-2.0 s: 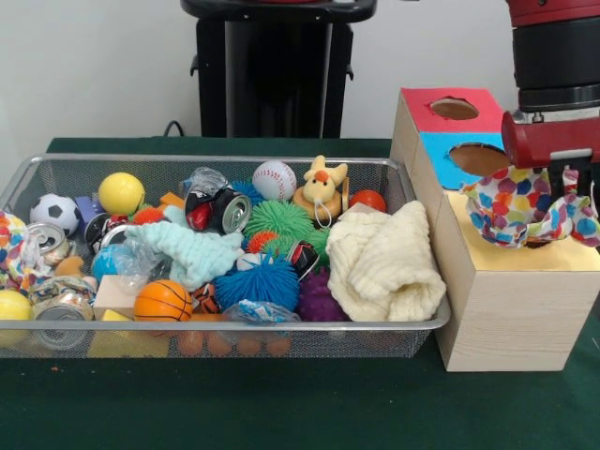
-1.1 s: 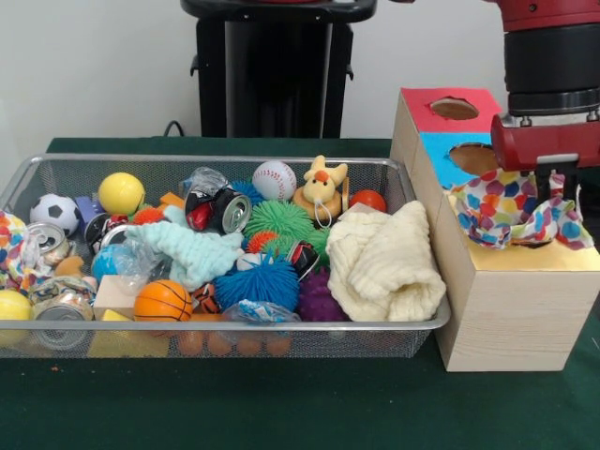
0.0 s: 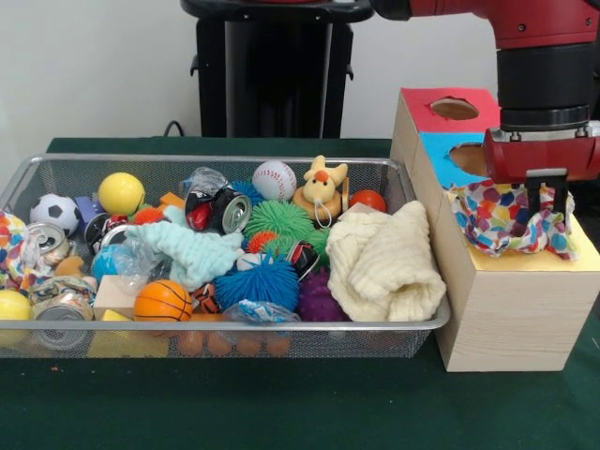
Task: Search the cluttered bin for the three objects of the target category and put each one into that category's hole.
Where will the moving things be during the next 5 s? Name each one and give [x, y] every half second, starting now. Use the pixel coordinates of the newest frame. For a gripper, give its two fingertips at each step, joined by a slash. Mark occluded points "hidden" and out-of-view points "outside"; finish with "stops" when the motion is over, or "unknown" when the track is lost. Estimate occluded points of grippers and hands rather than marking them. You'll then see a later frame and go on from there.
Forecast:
colorful polka-dot cloth: [513, 218] [516, 218] [521, 216] stops
gripper: [541, 248]/[541, 248] [547, 248]/[536, 248] [565, 247]/[523, 249] [569, 242]/[527, 243] [582, 223]/[540, 224] [564, 216]/[521, 216] [547, 203]/[504, 201] [551, 180]/[508, 177] [524, 170]/[523, 170] [518, 171]/[518, 171] [506, 195]/[506, 195]

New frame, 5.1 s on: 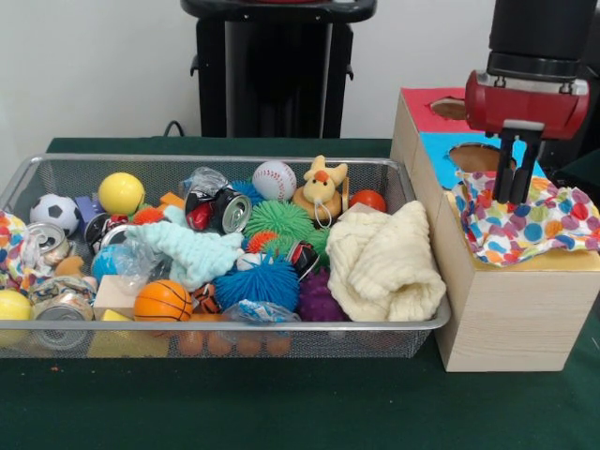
colorful polka-dot cloth: [526, 216] [526, 217] [526, 217] [526, 218] [530, 220] [535, 221] [536, 226] [535, 232] [533, 230] stops
gripper: [504, 201]/[504, 201] [500, 220]/[500, 220] [509, 221]/[509, 221] [510, 222]/[510, 222] [500, 235]/[500, 235] [501, 243]/[501, 243] [506, 267]/[506, 267] [499, 286]/[499, 286] [492, 277]/[492, 277] [491, 249]/[491, 249] [496, 240]/[496, 240]

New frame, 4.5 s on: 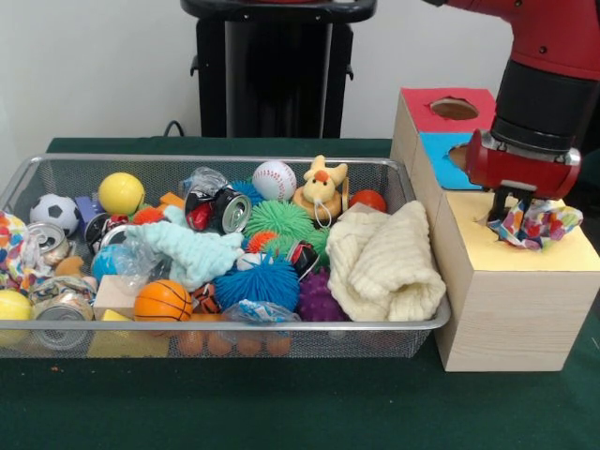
gripper: [491, 249]/[491, 249] [496, 240]/[496, 240] [512, 220]/[512, 220] [550, 203]/[550, 203] [569, 202]/[569, 202] [569, 225]/[569, 225] [556, 242]/[556, 242] [529, 234]/[529, 234] [520, 231]/[520, 231] [497, 247]/[497, 247] [491, 258]/[491, 258]

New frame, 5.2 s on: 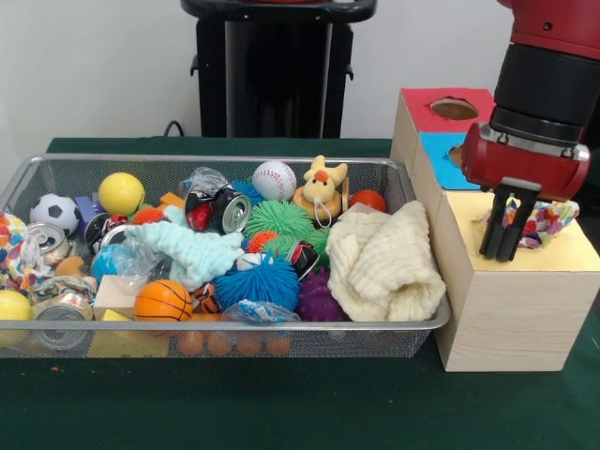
colorful polka-dot cloth: [532, 225] [529, 225] [523, 225] [523, 225] [520, 225] [519, 225] [518, 226] [522, 229] hidden hidden hidden
gripper: [491, 258]/[491, 258] [505, 249]/[505, 249] [553, 245]/[553, 245] [557, 247]/[557, 247] [548, 243]/[548, 243] [545, 244]/[545, 244] [536, 239]/[536, 239] [499, 233]/[499, 233] [499, 265]/[499, 265] [502, 288]/[502, 288] [522, 276]/[522, 276]

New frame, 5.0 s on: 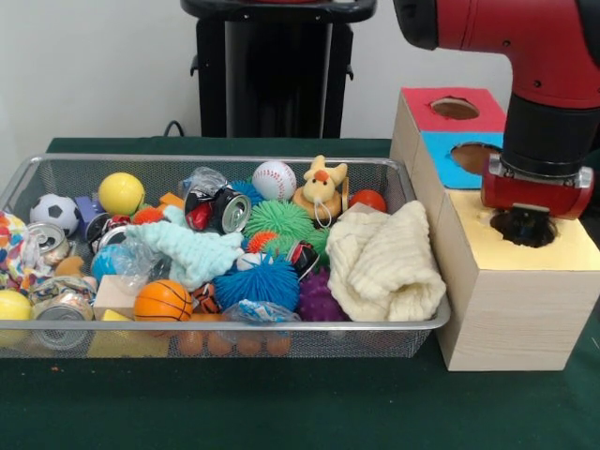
gripper: [516, 268]/[516, 268] [511, 229]/[511, 229] [536, 204]/[536, 204] [528, 176]/[528, 176] [438, 145]/[438, 145] [262, 119]/[262, 119] [112, 113]/[112, 113] [91, 140]/[61, 130] [123, 165]/[68, 149] [104, 182]/[51, 170] [63, 196]/[15, 185]

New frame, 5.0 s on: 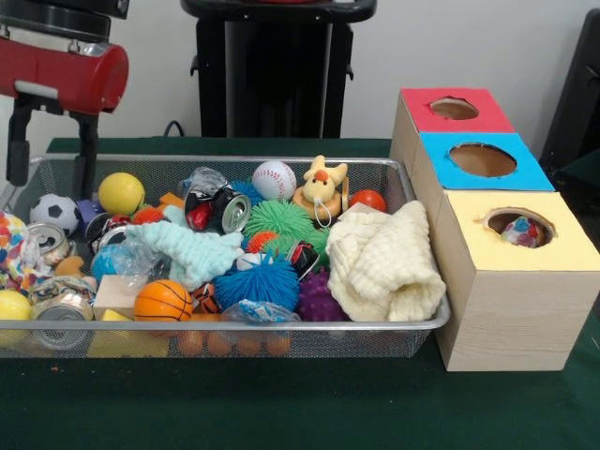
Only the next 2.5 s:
gripper: [63, 196]/[15, 185] [94, 220]/[49, 212] [75, 231]/[33, 226] [40, 230]/outside [75, 237]/[35, 234] [87, 245]/[49, 244]

